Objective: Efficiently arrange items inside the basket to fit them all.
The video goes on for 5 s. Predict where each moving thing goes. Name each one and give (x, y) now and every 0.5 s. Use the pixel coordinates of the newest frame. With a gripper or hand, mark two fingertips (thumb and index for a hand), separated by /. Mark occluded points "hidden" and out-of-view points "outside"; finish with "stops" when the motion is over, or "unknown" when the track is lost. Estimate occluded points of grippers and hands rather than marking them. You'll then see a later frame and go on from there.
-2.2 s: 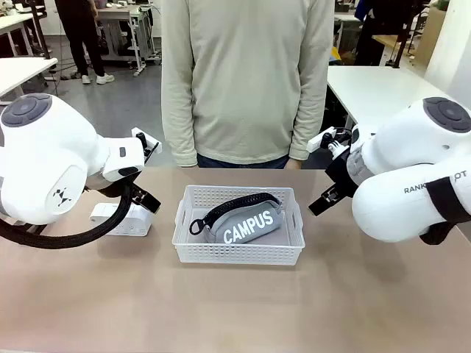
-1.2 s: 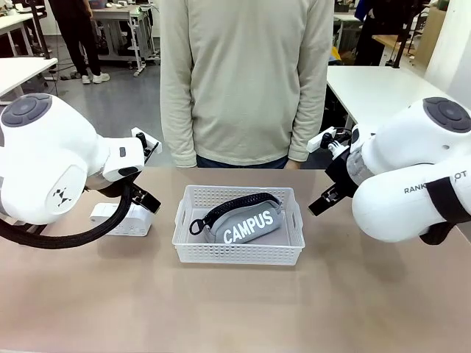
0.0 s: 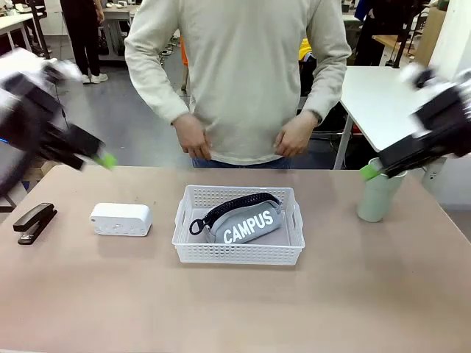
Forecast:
gray CAMPUS pencil case: (241, 220) (241, 216) (257, 215) (274, 218) stops
hand on the left: (210, 146)/(209, 158) (224, 183)/(204, 199) (256, 206)/(235, 231) (280, 205)/(268, 229) (244, 185)/(230, 199) (189, 171)/(183, 183) (175, 177)/(169, 190) (172, 177)/(166, 189) (171, 176)/(166, 189) (178, 176)/(173, 189) (182, 176)/(177, 188)
hand on the right: (276, 145)/(277, 154) (261, 171)/(263, 184) (261, 179)/(271, 193) (266, 175)/(284, 190) (271, 174)/(286, 187) (268, 169)/(273, 181) (255, 170)/(259, 183) (256, 169)/(260, 181) (256, 168)/(261, 180) (261, 169)/(265, 181) (266, 170)/(271, 182)
robot's left gripper: (101, 156)/(75, 160) outside outside outside outside outside outside (9, 158)/(38, 158) (21, 172)/(48, 167) (101, 165)/(95, 167) (123, 185)/(103, 180)
robot's right gripper: (394, 173)/(373, 169) outside outside outside outside stops

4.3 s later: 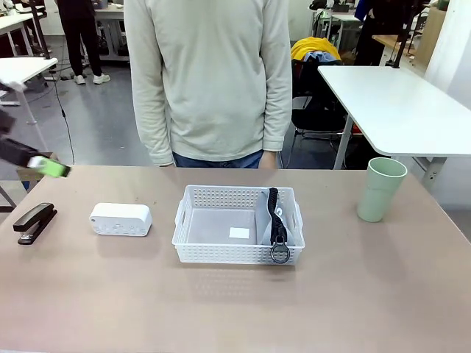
hand on the left: (176, 176)/(171, 189) (180, 176)/(175, 188) (185, 175)/(180, 188) (190, 175)/(185, 187) (197, 173)/(192, 186) stops
hand on the right: (258, 168)/(263, 181) (264, 169)/(269, 182) (270, 171)/(274, 183) (276, 172)/(280, 184) (283, 173)/(287, 185) stops
robot's left gripper: (62, 172)/(71, 170) (122, 168)/(104, 169) (118, 212)/(98, 200) (117, 216)/(97, 203) (117, 210)/(99, 195) (113, 214)/(118, 188) (102, 221)/(113, 194) (111, 225)/(123, 200) (114, 232)/(126, 209) (115, 237)/(127, 214) (118, 234)/(126, 218)

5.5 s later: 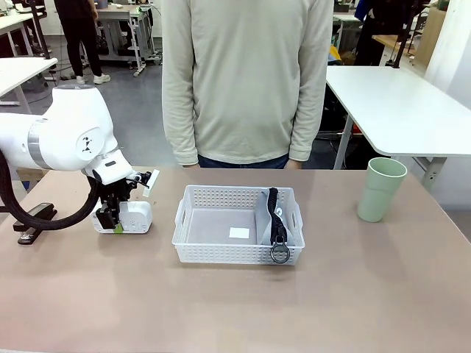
white power strip: (122, 217) (84, 189) (48, 171) (56, 168) (89, 177) (177, 182) (205, 168) (213, 177) (226, 201) (230, 211) (228, 216)
robot's left gripper: (119, 232)/(125, 219) (105, 213)/(110, 200) (54, 191)/(58, 177) (62, 188)/(66, 174) (95, 197)/(93, 183) (181, 202)/(171, 187) (209, 184)/(202, 170) (216, 193)/(210, 179) (228, 218)/(223, 206) (236, 225)/(228, 216) (234, 231)/(224, 221)

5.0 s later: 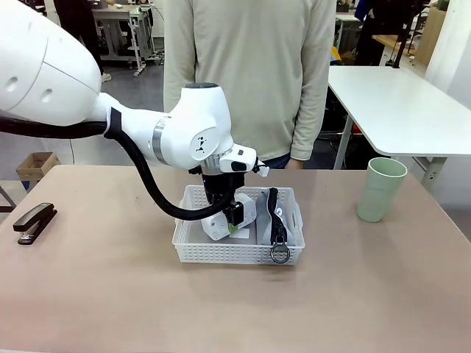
white power strip: (228, 216) (229, 218) (230, 219) (230, 219) (230, 219) (232, 219) (242, 220) (251, 221) stops
hand on the left: outside outside outside outside (221, 149)/(224, 158) (220, 200)/(198, 219) (221, 182)/(210, 195) (216, 168)/(213, 177) (187, 170)/(181, 182) (175, 177)/(169, 190) (176, 178)/(170, 191)
hand on the right: (284, 174)/(288, 186) (284, 174)/(288, 187) (283, 174)/(288, 187) (272, 163)/(275, 174) (253, 144)/(255, 153) (232, 199)/(245, 208) (236, 178)/(246, 190) (246, 163)/(252, 177) (270, 168)/(273, 180) (263, 169)/(267, 181) (267, 170)/(271, 182)
robot's left gripper: (234, 231)/(224, 221) (237, 233)/(223, 218) (237, 228)/(221, 210) (205, 195)/(190, 178) (75, 156)/(87, 151) outside outside outside outside outside outside

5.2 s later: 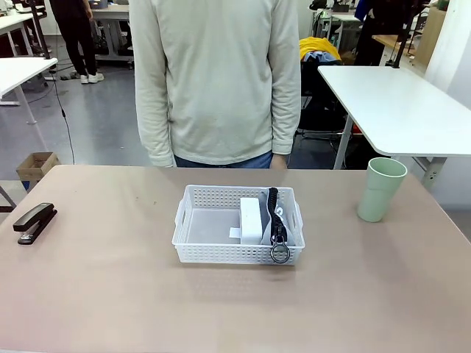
black stapler: (35, 223) (35, 223) (35, 223) (35, 223) (35, 223) (33, 223) (27, 223) (19, 212) (10, 181) (14, 147) (38, 137)
hand on the left: (177, 179)/(171, 191) (194, 175)/(188, 188) (210, 171)/(204, 184) (212, 170)/(207, 184) (205, 171)/(199, 184) stops
hand on the right: (269, 171)/(273, 183) (279, 171)/(283, 184) (289, 172)/(294, 185) (292, 174)/(297, 186) (285, 174)/(289, 187) stops
robot's left gripper: outside (0, 176)/outside (25, 206)/outside (50, 217)/(20, 211) (52, 224)/(22, 219) (44, 222)/(34, 221) (45, 221)/(33, 220) (36, 218)/(24, 216) (28, 162)/(16, 158) (35, 148)/(26, 145) (40, 137)/(30, 134)

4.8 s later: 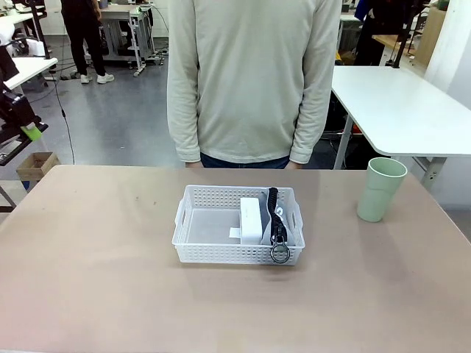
black stapler: (16, 140) (71, 134) (204, 143) (212, 191) (217, 205) (219, 211) (217, 218) (214, 222) (213, 225) stops
robot's left gripper: (37, 138)/(27, 135) (102, 132)/(93, 128) (224, 147)/(216, 143) (232, 193)/(224, 189) (232, 199)/(224, 195) (237, 205)/(229, 201) (233, 217)/(224, 213) (229, 220)/(220, 217) (233, 220)/(212, 212) (234, 220)/(213, 212) (230, 211)/(209, 205)

